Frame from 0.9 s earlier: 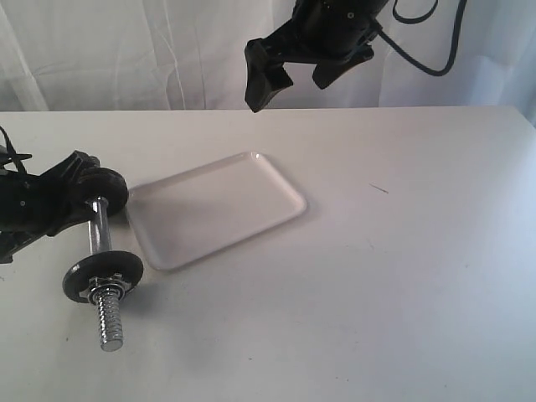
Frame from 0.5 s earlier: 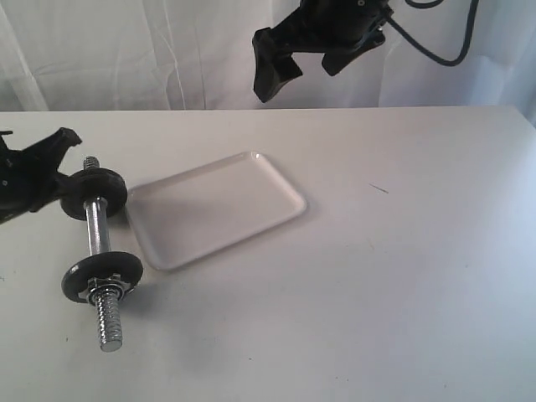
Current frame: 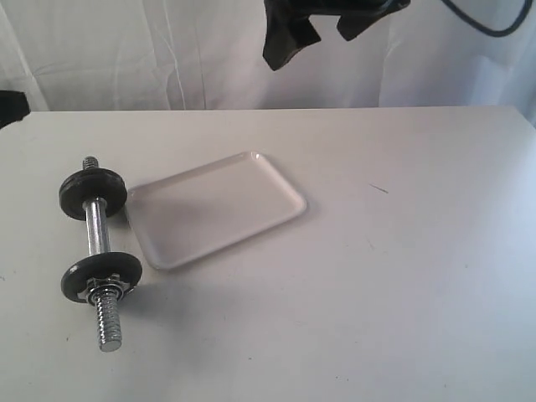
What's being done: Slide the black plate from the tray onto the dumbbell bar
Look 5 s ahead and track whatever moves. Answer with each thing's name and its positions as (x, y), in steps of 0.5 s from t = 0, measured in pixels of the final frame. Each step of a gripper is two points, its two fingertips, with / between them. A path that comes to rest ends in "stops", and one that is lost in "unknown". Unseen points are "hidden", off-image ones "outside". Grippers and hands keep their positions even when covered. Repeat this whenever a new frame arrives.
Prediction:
robot's left gripper: (18, 103)/(22, 102) outside outside outside outside outside stops
robot's right gripper: (270, 61)/(340, 36) (314, 63)/(393, 30) (315, 61)/(395, 27) (315, 61)/(395, 27) (315, 61)/(395, 27) (315, 61)/(395, 27) (315, 61)/(395, 27) (329, 44)/(419, 16) (469, 143)/outside (502, 307)/outside (500, 326)/outside

